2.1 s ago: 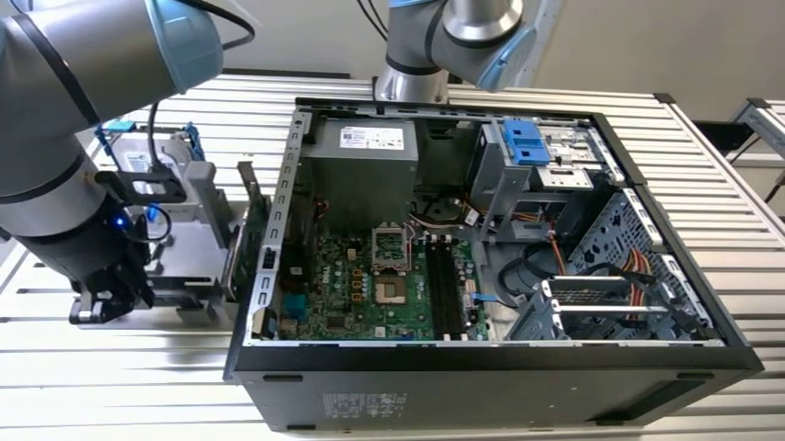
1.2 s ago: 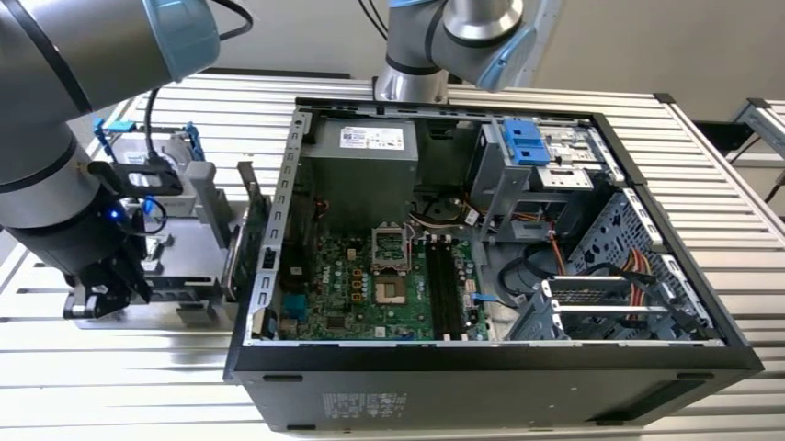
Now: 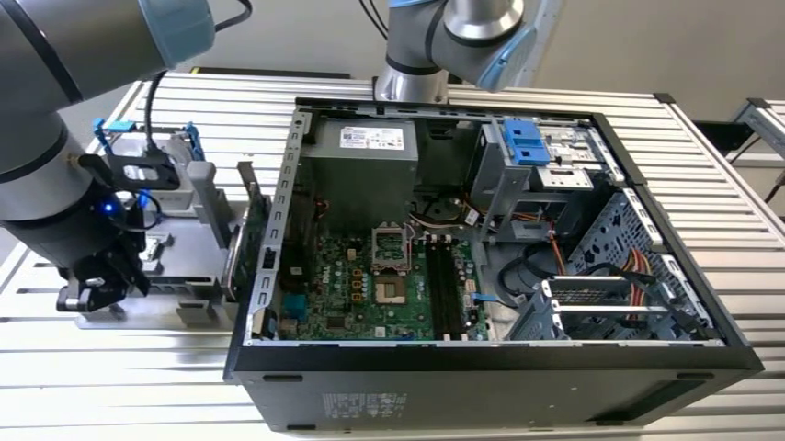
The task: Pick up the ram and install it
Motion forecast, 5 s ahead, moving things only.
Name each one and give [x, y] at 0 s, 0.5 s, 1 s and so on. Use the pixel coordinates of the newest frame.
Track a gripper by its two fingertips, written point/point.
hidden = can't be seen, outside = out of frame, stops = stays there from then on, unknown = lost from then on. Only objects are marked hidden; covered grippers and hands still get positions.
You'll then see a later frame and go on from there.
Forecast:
RAM stick: [143, 289] [141, 287] [139, 284] [137, 282] [135, 278] [132, 275] [130, 271] [127, 267] [125, 264] [122, 260] [119, 255]
gripper: [141, 291]/[141, 291] [139, 288]/[139, 288] [137, 286]/[137, 286] [135, 283]/[135, 283] [132, 280]/[132, 280] [130, 277]/[130, 277] [127, 273]/[127, 273] [124, 269]/[124, 269] [121, 265]/[121, 265] [117, 261]/[117, 261] [115, 257]/[115, 257]

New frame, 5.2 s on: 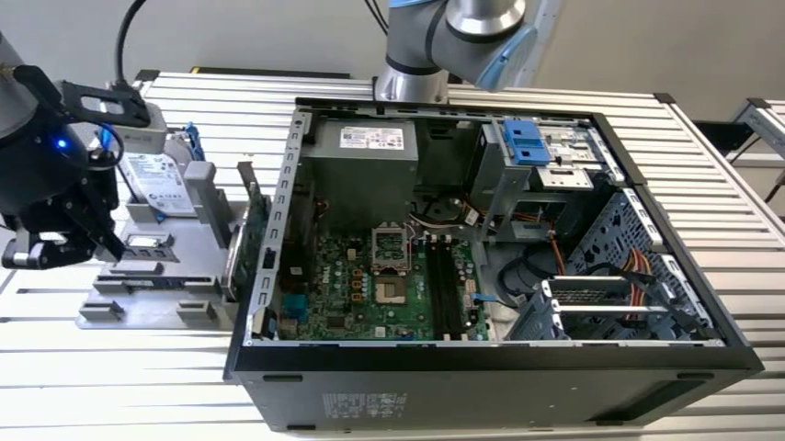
RAM stick: [118, 254] [115, 249] [112, 244] [109, 240] [106, 235] [102, 230] [99, 225] [95, 219] [91, 213] [87, 207] [83, 201]
gripper: [113, 255]/[113, 255] [110, 251]/[110, 251] [107, 247]/[107, 247] [104, 242]/[104, 242] [100, 237]/[100, 237] [97, 232]/[97, 232] [93, 227]/[93, 227] [89, 222]/[89, 222] [85, 216]/[85, 216] [80, 210]/[80, 210] [76, 204]/[76, 204]

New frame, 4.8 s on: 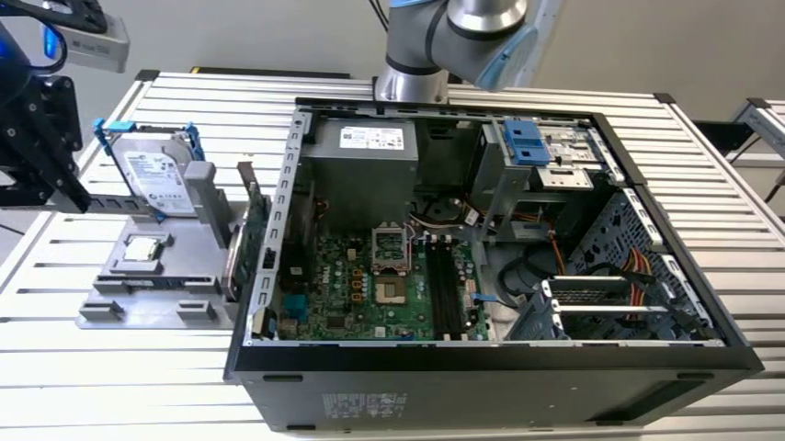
RAM stick: [85, 203] [80, 197] [75, 191] [70, 184] [64, 177] [58, 171] [55, 168] [54, 167] [61, 167] [69, 167] [78, 167]
gripper: [78, 206]/[78, 206] [73, 200]/[73, 200] [68, 193]/[68, 193] [63, 186]/[63, 186] [58, 180]/[58, 180] [54, 174]/[54, 174] [51, 170]/[51, 170] [50, 169]/[50, 169] [58, 169]/[58, 169] [67, 169]/[67, 169] [79, 170]/[79, 170]

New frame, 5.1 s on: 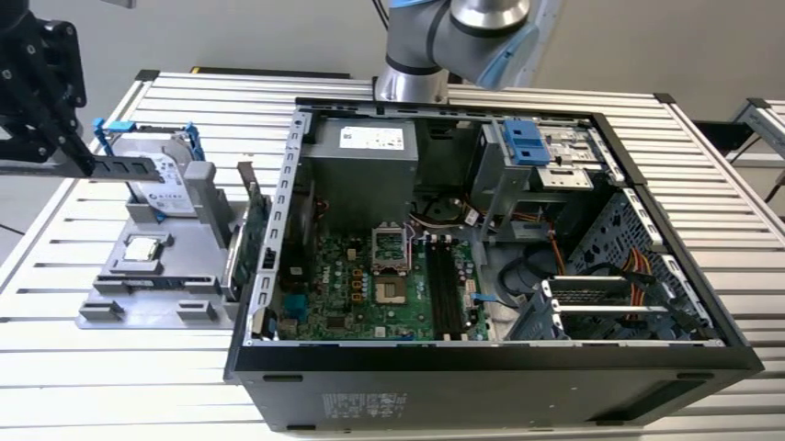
RAM stick: [80, 167] [89, 168] [99, 168] [108, 168] [117, 168] [125, 168] [132, 169] [138, 169] [142, 169] [145, 169] [149, 169]
gripper: [81, 170]/[81, 170] [92, 170]/[92, 170] [103, 170]/[103, 170] [113, 170]/[113, 170] [122, 170]/[122, 170] [130, 170]/[130, 170] [136, 171]/[136, 171] [143, 171]/[143, 171] [148, 171]/[148, 171] [152, 171]/[152, 171] [156, 171]/[156, 171]

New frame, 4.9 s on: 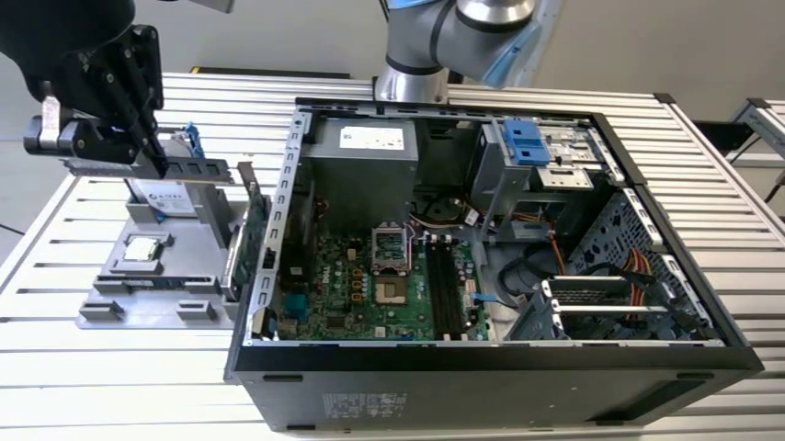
RAM stick: [148, 169] [151, 169] [154, 169] [156, 169] [158, 169] [159, 169] [162, 169] [165, 169] [168, 169] stops
gripper: [155, 171]/[155, 171] [158, 171]/[158, 171] [160, 171]/[160, 171] [163, 171]/[163, 171] [165, 171]/[165, 171] [167, 171]/[167, 171] [170, 171]/[170, 171] [172, 171]/[172, 171] [174, 171]/[174, 171] stops

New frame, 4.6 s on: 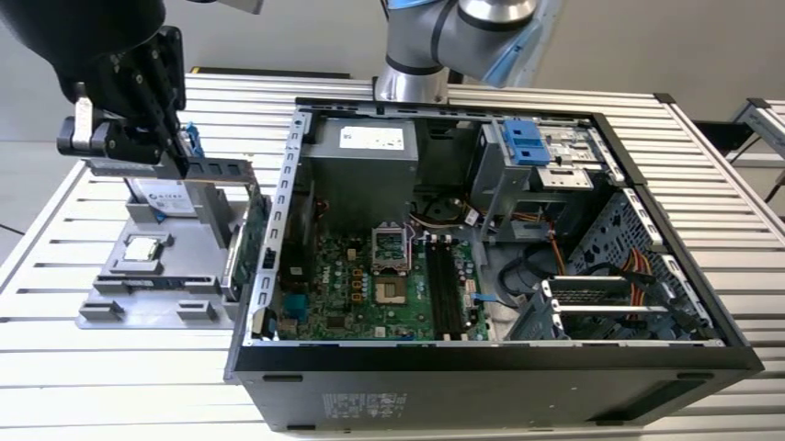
RAM stick: [171, 169] [173, 169] [175, 169] [179, 169] [186, 169] [194, 169] [201, 169] [209, 169] [217, 169] [224, 170] [232, 170]
gripper: [176, 171]/[176, 171] [179, 171]/[179, 171] [181, 171]/[181, 171] [185, 171]/[185, 171] [192, 172]/[192, 172] [200, 172]/[200, 172] [209, 172]/[209, 172] [216, 172]/[216, 172] [224, 172]/[224, 172] [232, 172]/[232, 172] [241, 172]/[241, 172]

